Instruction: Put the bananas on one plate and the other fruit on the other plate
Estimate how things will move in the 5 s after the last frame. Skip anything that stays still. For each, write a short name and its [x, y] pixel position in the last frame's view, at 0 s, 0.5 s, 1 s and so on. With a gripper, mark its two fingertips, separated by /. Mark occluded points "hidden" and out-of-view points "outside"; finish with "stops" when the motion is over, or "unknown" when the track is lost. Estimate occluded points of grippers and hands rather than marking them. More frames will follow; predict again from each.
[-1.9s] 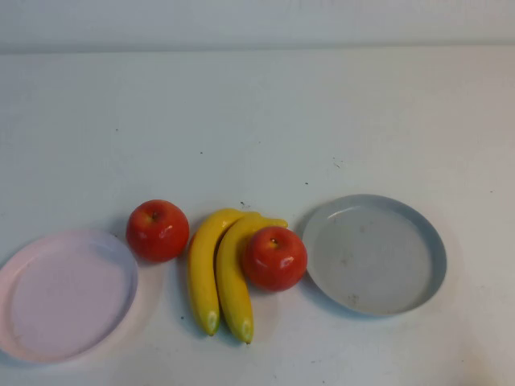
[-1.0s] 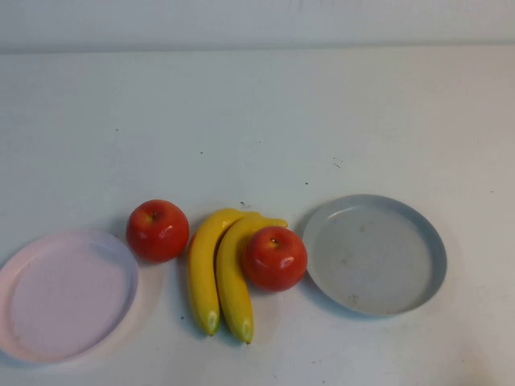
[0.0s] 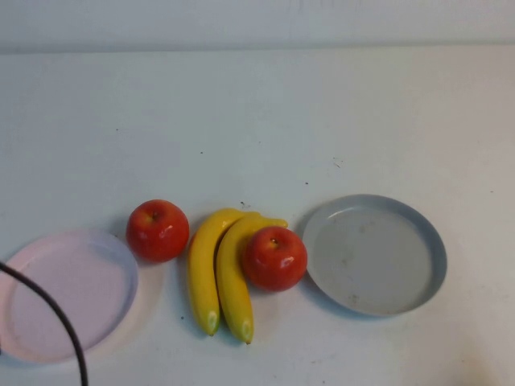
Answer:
red apple: [274, 258] [274, 258] [274, 258] [274, 258] [274, 258] [275, 260] [256, 240] [207, 188] [151, 204] [91, 268] [44, 318]
robot's left gripper: outside [102, 275]/[102, 275] [210, 251]/[210, 251] [225, 221]/[259, 244] [264, 224]/[303, 262] [261, 238]/[300, 274] [263, 242]/[296, 273] [233, 163]/[273, 198] [39, 212]/[91, 240] [28, 275]/[76, 293] [36, 251]/[95, 267]

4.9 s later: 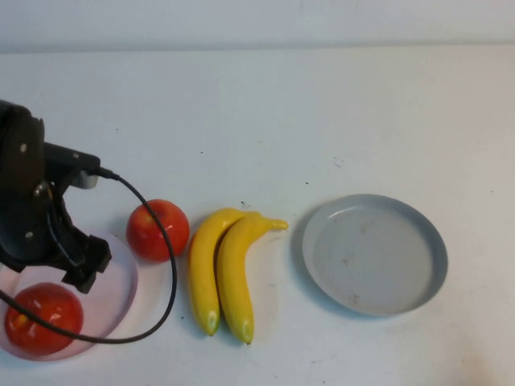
red apple: [43, 318] [47, 316] [51, 314] [53, 312] [55, 310] [53, 312] [51, 314] [48, 316] stops
red apple: [158, 231] [158, 231] [158, 231] [158, 231] [150, 228] [111, 220] [97, 234] [82, 249] [73, 258] stops
robot's left gripper: [28, 266]/[85, 285] [109, 206]/[158, 222] [130, 207]/[173, 228] [136, 209]/[177, 231] [138, 214]/[173, 231] [60, 188]/[107, 207] [39, 224]/[85, 246] [45, 239]/[94, 255] [28, 215]/[74, 224] outside outside

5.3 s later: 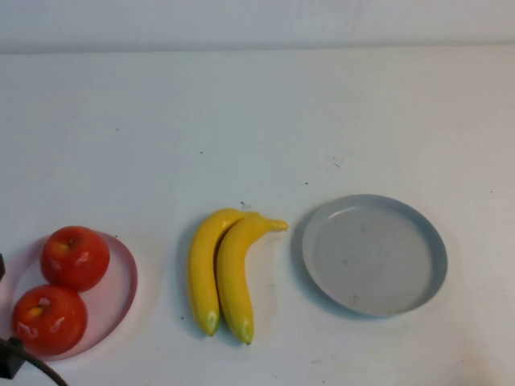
robot's right gripper: outside outside outside outside outside outside outside [506, 328]/[506, 328] [368, 293]/[368, 293] [231, 295]/[253, 287] [219, 279]/[253, 271]

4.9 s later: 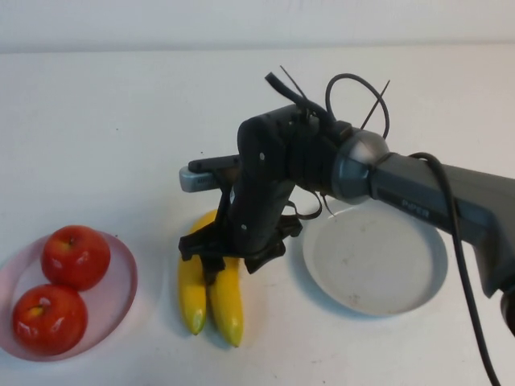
yellow banana: [229, 269] [288, 262] [346, 255] [405, 248] [391, 255] stops
yellow banana: [196, 261] [197, 260] [197, 259] [197, 258] [197, 258] [197, 258] [197, 258] [215, 238] [278, 225] [340, 248] [348, 247]
robot's right gripper: [211, 277]/[246, 270] [229, 278]/[253, 272] [282, 222]/[309, 215] [383, 251]/[409, 250] [371, 261]/[409, 262] [245, 250]/[284, 245] [175, 293]/[211, 281] [183, 284]/[207, 276] [287, 250]/[313, 247] [321, 270]/[348, 271] [322, 255]/[360, 255]

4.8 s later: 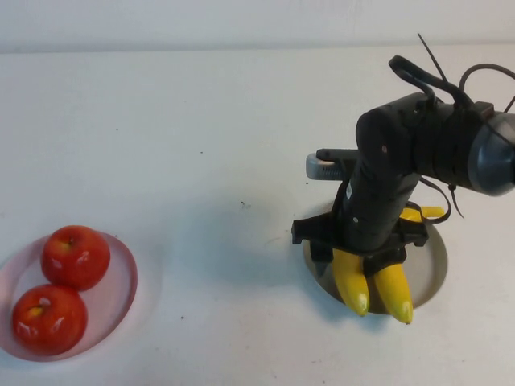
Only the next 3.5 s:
robot's right gripper: [323, 271]/[363, 272] [373, 243]/[379, 242] [480, 306]/[481, 305] outside outside outside outside outside

